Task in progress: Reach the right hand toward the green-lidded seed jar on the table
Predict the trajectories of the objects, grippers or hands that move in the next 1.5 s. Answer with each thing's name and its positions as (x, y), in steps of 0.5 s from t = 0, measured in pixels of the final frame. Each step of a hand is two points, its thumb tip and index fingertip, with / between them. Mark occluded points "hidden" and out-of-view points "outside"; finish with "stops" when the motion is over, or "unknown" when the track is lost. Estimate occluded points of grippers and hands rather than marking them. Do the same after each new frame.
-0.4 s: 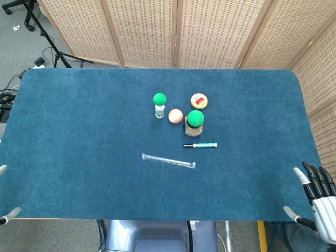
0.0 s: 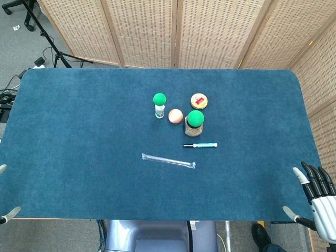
left robot hand: (20, 208)/(6, 165) (22, 205)/(8, 162) (26, 199)/(12, 157) (26, 194)/(12, 153)
right robot hand: (284, 207)/(293, 168) (284, 187)/(279, 149) (256, 164)/(241, 133) (225, 153)/(208, 124)

